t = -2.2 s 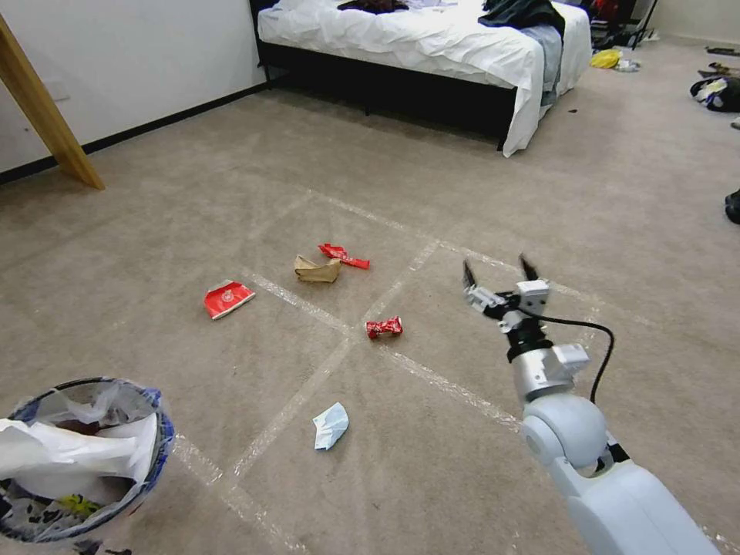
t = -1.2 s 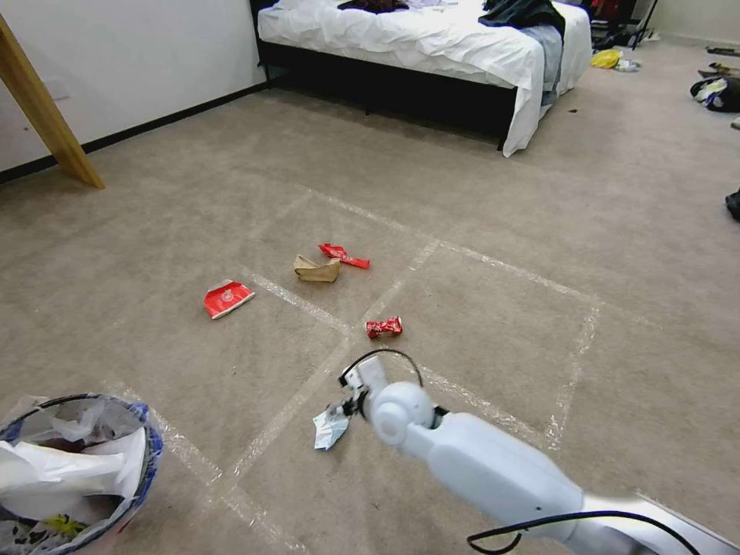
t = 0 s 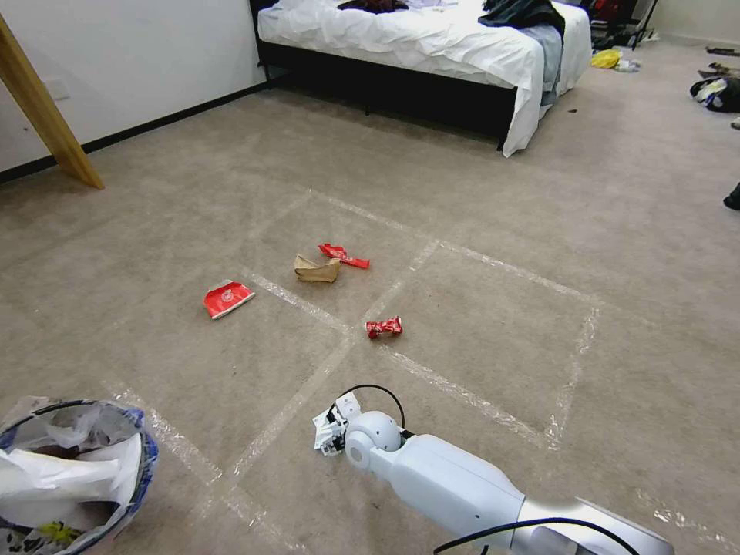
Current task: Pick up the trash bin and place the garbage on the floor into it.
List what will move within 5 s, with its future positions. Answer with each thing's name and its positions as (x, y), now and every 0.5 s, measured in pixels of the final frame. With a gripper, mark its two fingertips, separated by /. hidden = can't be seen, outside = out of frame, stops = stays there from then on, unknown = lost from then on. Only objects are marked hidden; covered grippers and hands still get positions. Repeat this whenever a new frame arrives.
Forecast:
lined trash bin: (62, 487) (64, 485) (68, 482) (77, 478) (95, 469) (126, 455) (142, 444) (146, 442) (147, 443) (150, 441) (149, 437)
light blue face mask: (331, 426) (331, 426) (331, 422) (330, 403) (329, 367) (314, 308) (297, 273) (281, 260) (255, 255) (204, 270) (143, 327)
robot's left gripper: outside outside outside outside (19, 481)/(20, 480) (59, 460)/(60, 460) (74, 446)/(75, 446) (80, 443)/(80, 442) (78, 445)/(78, 445) (81, 441)/(82, 441) (82, 437)/(83, 436)
robot's right gripper: (362, 421)/(327, 442) (354, 428)/(331, 442) (343, 437)/(336, 441) (340, 429)/(340, 429) (349, 366)/(349, 366) (336, 312)/(336, 312) (315, 270)/(315, 270) (305, 261)/(305, 261) (282, 256)/(282, 256) (228, 264)/(228, 264) (179, 331)/(179, 331)

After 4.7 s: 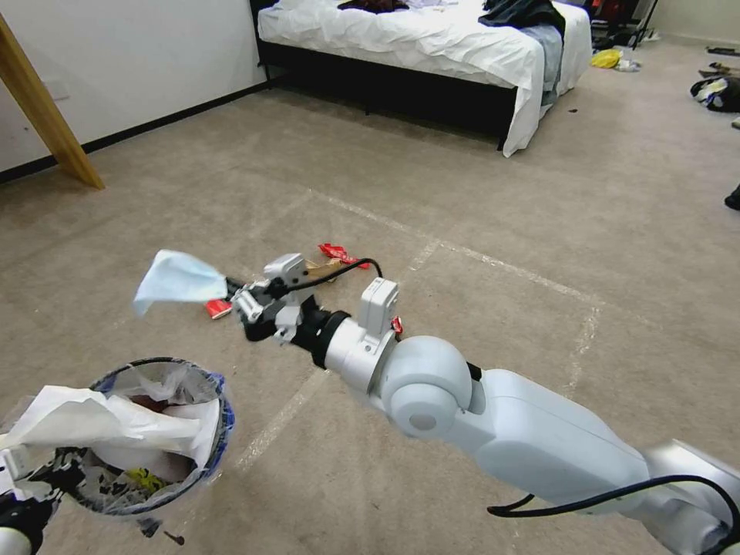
lined trash bin: (151, 439) (147, 435) (144, 430) (144, 425) (145, 421) (147, 419) (149, 419) stops
light blue face mask: (179, 281) (141, 352) (136, 396) (134, 416) (142, 425) (150, 429) (157, 431) (166, 428) (169, 422) (168, 420) (161, 423)
robot's left gripper: (83, 440)/(84, 439) (82, 435)/(83, 435) (81, 432)/(82, 432) (82, 426)/(83, 426) (86, 422)/(87, 422) (87, 420)/(88, 420) (88, 420)/(89, 420) stops
robot's right gripper: (210, 278)/(210, 278) (180, 358)/(179, 358) (175, 379)/(175, 379) (164, 399)/(164, 399) (172, 406)/(172, 406) (177, 411)/(176, 411) (181, 413)/(181, 414) (190, 408)/(190, 408) (192, 398)/(192, 398) (187, 395)/(187, 395) (190, 395)/(173, 418)

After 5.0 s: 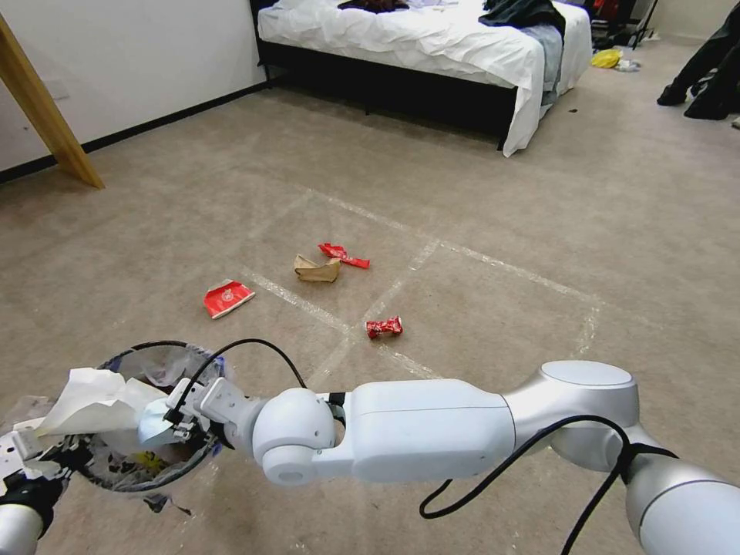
lined trash bin: (153, 420) (154, 417) (153, 418) (150, 420) (145, 424) (145, 427) (143, 431) (142, 426) stops
robot's left gripper: (92, 421)/(93, 421) (92, 420)/(92, 419) (92, 420)/(93, 420) (91, 422)/(92, 422) (86, 426)/(87, 426) (84, 431)/(84, 431) (81, 434)/(82, 434) (77, 427)/(78, 427) stops
robot's right gripper: (190, 395)/(173, 418) (194, 392)/(157, 446) (191, 382)/(151, 437) (188, 379)/(147, 434) (188, 362)/(143, 419) (205, 332)/(151, 389) (269, 270)/(212, 310) (382, 180)/(327, 187) (535, 154)/(479, 150) (630, 229)/(557, 229) (635, 261)/(559, 259)

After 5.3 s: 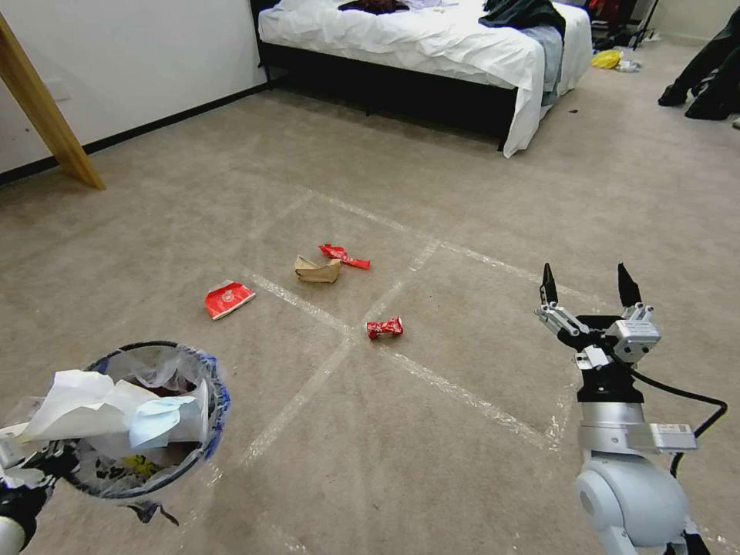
lined trash bin: (146, 422) (145, 423) (144, 423) (141, 421) (139, 422) (140, 424) (139, 428) (136, 436) (132, 444) stops
light blue face mask: (156, 421) (156, 421) (154, 421) (152, 420) (150, 420) (151, 422) (151, 426) (148, 434) (142, 442) stops
crushed red soda can: (385, 328) (385, 337) (386, 349) (388, 364) (390, 384) (390, 400) (391, 409) stops
robot's left gripper: (79, 425)/(80, 424) (78, 425)/(79, 425) (77, 427)/(78, 426) (74, 425)/(75, 424) (73, 425)/(74, 424) (73, 426)/(74, 425) (74, 430)/(75, 430) (72, 442)/(73, 442) (59, 454)/(60, 454) stops
robot's right gripper: (622, 269)/(549, 268) (615, 268)/(543, 267) (607, 268)/(537, 268) (602, 267)/(534, 267) (599, 268)/(531, 268) (595, 266)/(527, 268) (515, 302)/(465, 323) (446, 363)/(430, 405) (412, 397)/(412, 441) (405, 398)/(404, 439) (399, 395)/(395, 432)

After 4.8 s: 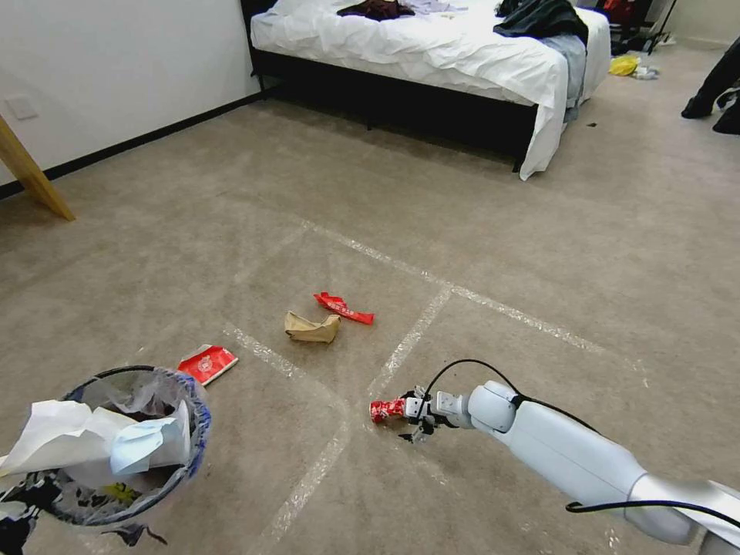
lined trash bin: (128, 447) (128, 445) (129, 444) (129, 445) (129, 445) (129, 444) (136, 439) (149, 434) (155, 429) (158, 422) (157, 408)
light blue face mask: (138, 444) (136, 442) (138, 441) (138, 442) (139, 443) (139, 441) (147, 436) (160, 431) (166, 427) (169, 420) (169, 408)
crushed red soda can: (391, 409) (391, 409) (391, 409) (391, 409) (390, 407) (390, 393) (379, 332) (315, 254) (199, 226) (113, 274) (106, 335)
robot's left gripper: (55, 457)/(56, 456) (55, 454)/(55, 453) (56, 453)/(57, 452) (56, 454)/(57, 453) (57, 455)/(58, 454) (57, 453)/(58, 453) (61, 447)/(62, 446) (80, 436)/(81, 436) (86, 432)/(87, 432) (90, 427)/(91, 427) (97, 409)/(98, 408)
robot's right gripper: (404, 396)/(401, 434) (388, 396)/(383, 431) (377, 395)/(371, 428) (376, 395)/(371, 426) (375, 400)/(372, 419) (375, 389)/(371, 407) (375, 337)/(366, 355) (315, 216)/(292, 234) (187, 178)/(153, 197) (88, 261)/(51, 291) (92, 313)/(59, 347)

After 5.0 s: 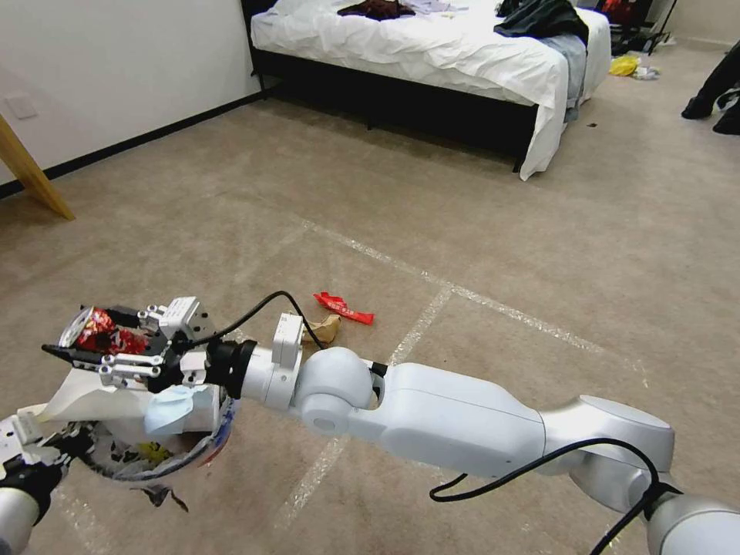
lined trash bin: (157, 408) (164, 389) (172, 380) (176, 381) (178, 385) (178, 390) (177, 395) (175, 390) stops
light blue face mask: (169, 408) (178, 387) (189, 377) (199, 378) (200, 385) (200, 393) (199, 399) (197, 396) stops
crushed red soda can: (106, 335) (115, 369) (128, 382) (141, 383) (155, 387) (167, 394) (175, 398) (177, 399) (184, 400) (194, 408) (197, 415)
robot's left gripper: (97, 409)/(98, 408) (108, 388)/(109, 387) (115, 377)/(116, 376) stops
robot's right gripper: (92, 313)/(59, 347) (99, 349)/(70, 384) (114, 364)/(88, 397) (128, 366)/(104, 397) (142, 366)/(119, 396) (153, 379)/(131, 408) (163, 382)/(143, 411) (162, 383)/(142, 412) (167, 380)/(148, 410) (180, 368)/(143, 423) (176, 352)/(137, 409)

